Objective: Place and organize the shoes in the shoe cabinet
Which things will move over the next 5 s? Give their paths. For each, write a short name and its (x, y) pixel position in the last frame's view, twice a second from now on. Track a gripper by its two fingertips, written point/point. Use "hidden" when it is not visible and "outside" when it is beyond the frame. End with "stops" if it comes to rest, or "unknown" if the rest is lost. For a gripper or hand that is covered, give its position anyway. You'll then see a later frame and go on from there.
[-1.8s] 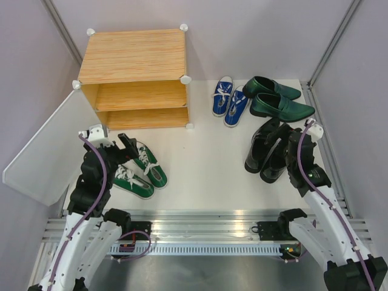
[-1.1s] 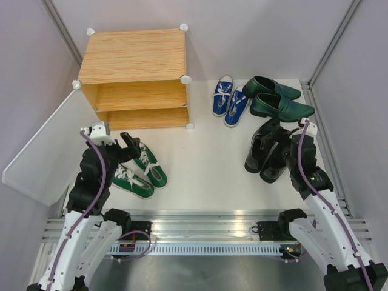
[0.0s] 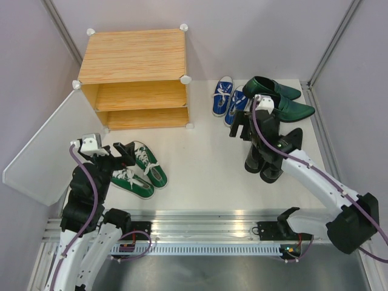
black leather loafer: (261, 145) (261, 145) (261, 145) (259, 141) (232, 151) (198, 164) (196, 164) (195, 165) (195, 165) (198, 158) (181, 150)
robot's right gripper: (233, 126)/(254, 128) (246, 117)/(264, 124) (242, 144)/(256, 149) (250, 143)/(250, 143) (230, 145)/(230, 145) (196, 174)/(196, 174) (180, 164)/(194, 159) (211, 156)/(222, 155) (207, 167)/(207, 167) (212, 163)/(212, 163) (197, 150)/(197, 150)

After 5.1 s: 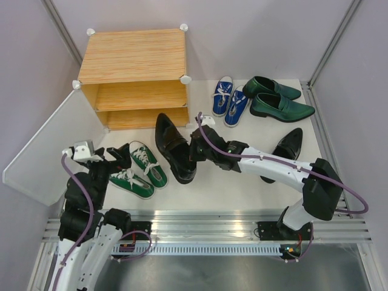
black leather loafer: (174, 149) (139, 125) (143, 108) (144, 100) (143, 100) (143, 99) (145, 100) stops
translucent white cabinet door: (57, 151) (57, 151) (57, 151) (58, 151) (59, 152) (59, 152) (62, 155) (65, 157) stops
robot's left gripper: (104, 147)/(127, 143) (89, 151)/(111, 142) (90, 152)/(112, 143) (91, 151)/(113, 143) (94, 150)/(117, 143) (95, 150)/(117, 143) (96, 150)/(118, 143) (100, 148)/(123, 142) (118, 144)/(140, 142) (140, 138)/(160, 137) (143, 136)/(164, 134)
robot's right gripper: (187, 152)/(187, 152) (153, 129)/(153, 129) (155, 114)/(155, 114) (154, 104)/(154, 104) (148, 100)/(155, 103) (144, 99)/(156, 104) (144, 100)/(156, 105) (156, 85)/(168, 91) (172, 104)/(186, 106) (219, 132)/(234, 132) (223, 140)/(241, 140)

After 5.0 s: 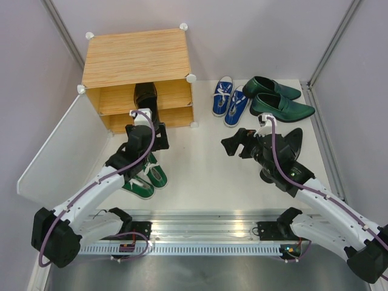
black leather loafer: (147, 102) (147, 102) (147, 102) (144, 101) (131, 99) (116, 94) (115, 91) (116, 89) (115, 87) (111, 85) (111, 85)
robot's left gripper: (144, 136)/(165, 135) (145, 132)/(165, 130) (144, 130)/(163, 127) (142, 127)/(158, 125) (123, 120)/(139, 115) (107, 117)/(123, 112) (109, 113)/(125, 110) (111, 111)/(126, 107) (110, 113)/(125, 109) (107, 110)/(121, 106) (105, 112)/(122, 107)
robot's right gripper: (223, 140)/(240, 140) (225, 141)/(243, 140) (224, 142)/(242, 141) (225, 141)/(243, 141) (226, 141)/(244, 141) (229, 141)/(247, 140) stops

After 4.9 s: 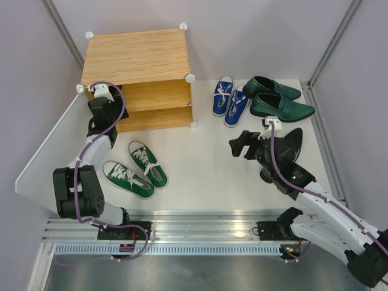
robot's left gripper: (105, 112)/(122, 107) (104, 115)/(123, 109) (105, 113)/(120, 109) (112, 115)/(121, 112) (111, 112)/(118, 110) (106, 113)/(113, 111) (103, 113)/(111, 111) (99, 113)/(114, 108) (92, 114)/(110, 106) (104, 127)/(122, 120) (124, 133)/(144, 131)
robot's right gripper: (231, 141)/(250, 140) (231, 141)/(250, 140) (232, 141)/(250, 140) (231, 142)/(250, 141) (230, 142)/(249, 141) (230, 143)/(249, 141) (230, 143)/(248, 142) (230, 143)/(248, 142) (230, 143)/(248, 142) (246, 139)/(266, 144) (263, 147)/(281, 157)

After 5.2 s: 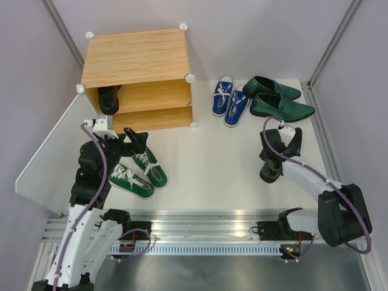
black leather loafer: (282, 155) (260, 159) (235, 166) (214, 172) (211, 173) (202, 164) (182, 136) (155, 111) (153, 103) (158, 93) (154, 95)
robot's left gripper: (126, 133)/(146, 132) (126, 133)/(146, 132) (126, 133)/(146, 132) (126, 133)/(146, 132) (126, 133)/(146, 132) (124, 134)/(144, 132) (108, 133)/(130, 129) stops
robot's right gripper: (266, 154)/(270, 156) (226, 170)/(226, 170) (199, 177)/(210, 171) (220, 178)/(230, 177) (228, 181)/(228, 181) (221, 164)/(221, 164) (200, 135)/(200, 135) (171, 113)/(171, 113) (170, 106)/(170, 106) (172, 96)/(172, 96) (166, 91)/(170, 93)

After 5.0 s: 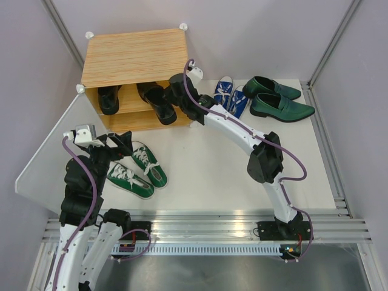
black leather loafer: (154, 95) (154, 96) (153, 97) (153, 97) (153, 97) (153, 97) (153, 97) (150, 96) (142, 96) (138, 94) (137, 93)
robot's left gripper: (107, 133)/(129, 131) (108, 133)/(130, 131) (110, 133)/(132, 131) (120, 132)/(141, 131) (147, 136)/(166, 135) (157, 131)/(176, 129) (160, 121)/(179, 117) (158, 118)/(174, 113) (136, 113)/(153, 109) (129, 118)/(146, 118) (127, 113)/(143, 113)
robot's right gripper: (166, 90)/(170, 92) (160, 86)/(167, 89) (160, 88)/(168, 91) (172, 102)/(183, 101) (218, 132)/(238, 130) (225, 138)/(246, 136) stops

